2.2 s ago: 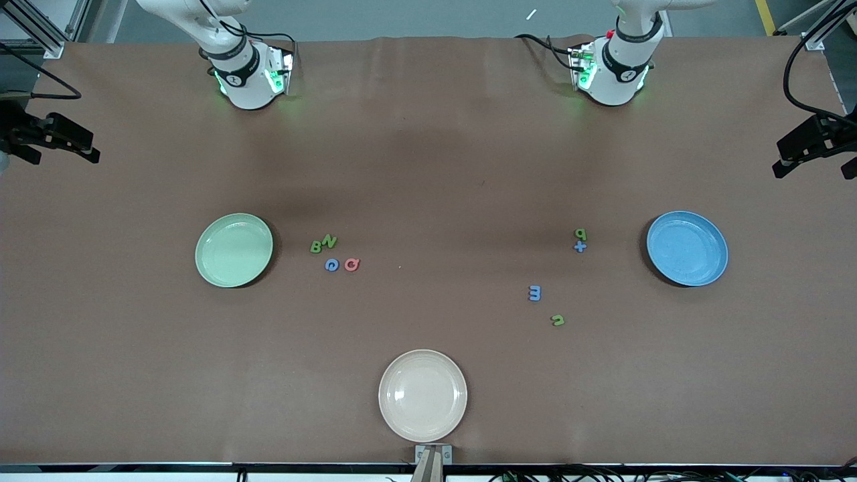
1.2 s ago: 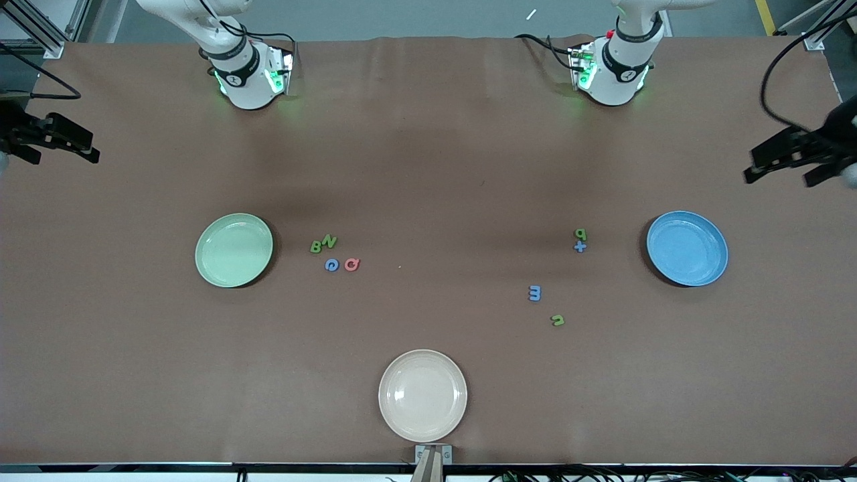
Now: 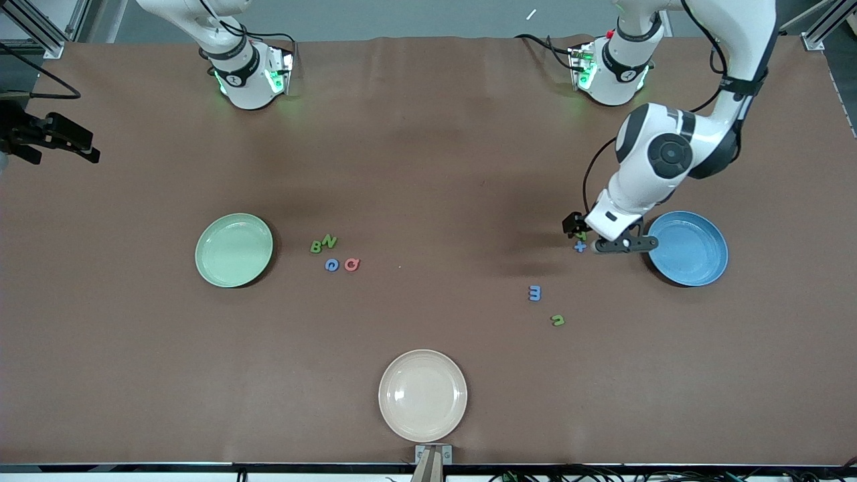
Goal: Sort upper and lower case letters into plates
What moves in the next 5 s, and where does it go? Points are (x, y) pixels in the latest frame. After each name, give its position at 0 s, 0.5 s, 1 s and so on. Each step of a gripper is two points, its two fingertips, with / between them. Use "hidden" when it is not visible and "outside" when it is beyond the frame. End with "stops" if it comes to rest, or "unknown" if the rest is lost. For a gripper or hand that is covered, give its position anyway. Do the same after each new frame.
robot's left gripper: (570, 236)/(606, 234) (571, 226)/(605, 223) (568, 229)/(592, 228) (568, 231)/(587, 230) (572, 235)/(588, 235) (574, 238)/(584, 237) (590, 232)/(601, 231) (654, 228)/(665, 229) (680, 228)/(690, 230) (676, 232)/(686, 234) (674, 231)/(684, 234)
robot's right gripper: (43, 160)/(97, 158) (45, 160)/(99, 158) (46, 160)/(99, 158) (46, 159)/(100, 157) (45, 157)/(98, 156) (43, 157)/(96, 155) (40, 189)/(92, 189) (62, 221)/(110, 221) (147, 230)/(189, 238) (223, 249)/(259, 257) (281, 248)/(313, 256)

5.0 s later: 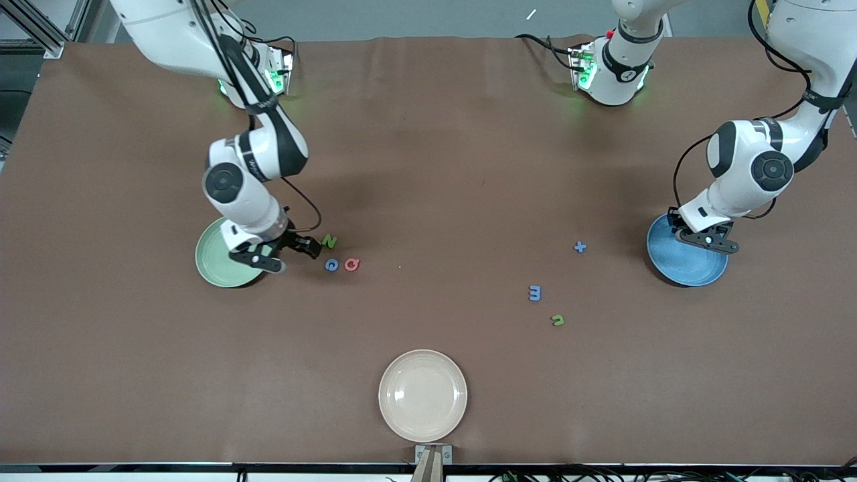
green letter B: hidden hidden hidden hidden (312, 245) (298, 245) (256, 245) (227, 242) (229, 239) (232, 238) hidden
robot's left gripper: (674, 231)/(684, 234) (671, 230)/(686, 234) (669, 227)/(707, 238) (617, 233)/(656, 235) (579, 243)/(613, 240) (560, 245)/(591, 242) (566, 248)/(591, 246) (570, 249)/(590, 247) (573, 250)/(586, 250) (580, 252)/(592, 251) (619, 256)/(632, 254)
robot's right gripper: (282, 247)/(314, 255) (293, 250)/(321, 258) (302, 249)/(325, 255) (302, 248)/(324, 254) (305, 242)/(319, 246) (304, 244)/(313, 246) (242, 248)/(252, 250) (228, 247)/(238, 248) (228, 241)/(237, 242) (227, 235)/(238, 236) (221, 237)/(254, 241)

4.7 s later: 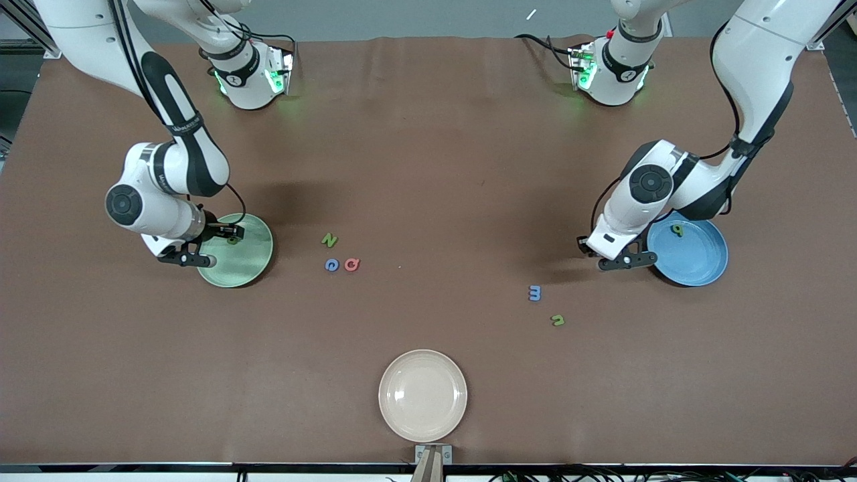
green letter N: (329, 241) (329, 241) (329, 241) hidden (329, 241) (327, 240) (294, 240) (259, 241) stops
robot's left gripper: (590, 254)/(602, 252) (641, 256)/(655, 255) (688, 245)/(702, 247) (685, 241)/(698, 242) (687, 239)/(700, 241) (688, 239)/(701, 241) (688, 239)/(701, 241) (688, 241)/(714, 246) (658, 251)/(697, 255) (593, 270)/(630, 264) (557, 300)/(591, 289)
robot's right gripper: (222, 234)/(241, 236) (241, 236)/(275, 241) (293, 231)/(323, 244) (307, 232)/(332, 246) (319, 235)/(333, 242) (321, 236)/(331, 241) (280, 240)/(291, 245) (251, 240)/(262, 243) (244, 239)/(255, 242) (248, 239)/(258, 242) (240, 236)/(264, 243)

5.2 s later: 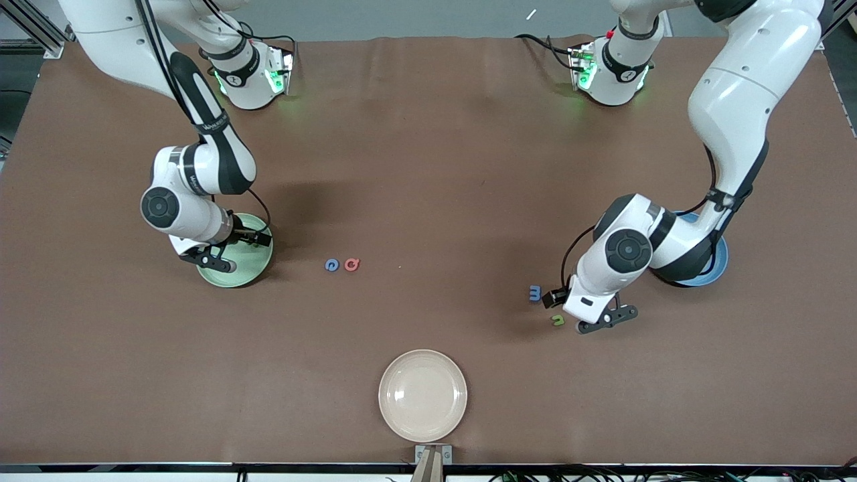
robot's left gripper: (552, 303)/(586, 292) (547, 319)/(579, 308) (543, 327)/(571, 317) (550, 327)/(563, 322) (554, 327)/(564, 324) (583, 308)/(593, 305) (652, 266)/(663, 265) (696, 261)/(707, 262) (688, 264)/(698, 265) (688, 265)/(698, 266) (680, 261)/(710, 264)
robot's right gripper: (236, 233)/(266, 241) (239, 238)/(272, 248) (283, 248)/(315, 260) (306, 262)/(330, 271) (312, 265)/(332, 274) (322, 263)/(340, 271) (324, 264)/(337, 269) (319, 268)/(330, 273) (256, 270)/(268, 273) (226, 263)/(238, 264) (209, 260)/(221, 261)

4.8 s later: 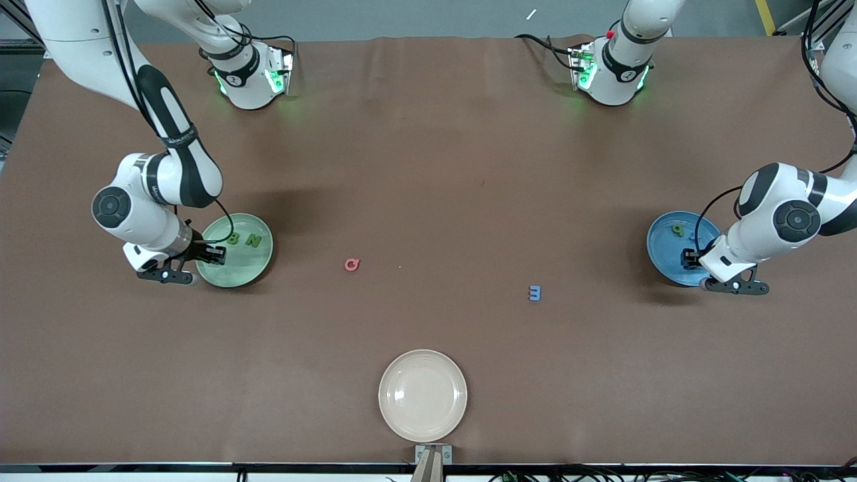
red letter Q: (352, 265) (352, 265) (352, 265) (352, 265) (352, 265) (352, 265) hidden hidden (352, 265) (346, 265) (300, 264)
robot's left gripper: (687, 266)/(706, 268) (660, 254)/(699, 256) (569, 257)/(608, 256) (521, 272)/(558, 274) (519, 283)/(551, 284) (522, 290)/(545, 291) (525, 291)/(539, 292) (532, 298)/(542, 297) (593, 271)/(604, 270) (667, 250)/(678, 250) (684, 259)/(695, 259)
robot's right gripper: (211, 261)/(223, 262) (214, 260)/(226, 261) (216, 259)/(230, 261) (205, 254)/(239, 258) (275, 249)/(309, 260) (317, 260)/(347, 273) (334, 263)/(359, 275) (341, 259)/(362, 270) (346, 261)/(360, 269) (341, 262)/(352, 268) (292, 261)/(304, 266)

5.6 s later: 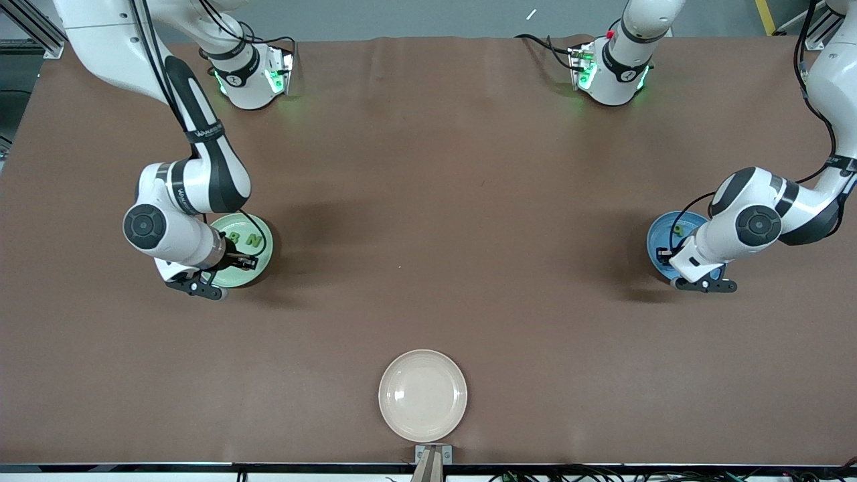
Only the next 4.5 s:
robot's left gripper: (665, 262)/(676, 262) (672, 259)/(702, 262) (714, 225)/(754, 228) (714, 225)/(755, 228) (709, 228)/(747, 232) (715, 225)/(757, 227) (734, 212)/(779, 214) (746, 212)/(795, 216) (756, 213)/(808, 217) (748, 213)/(802, 217)
robot's right gripper: (241, 262)/(254, 266) (240, 259)/(252, 262) (238, 258)/(250, 261) (234, 256)/(254, 262) (192, 248)/(227, 253) (100, 243)/(144, 243) (65, 243)/(113, 243) (53, 245)/(103, 246) (71, 238)/(117, 238) (64, 230)/(113, 229)

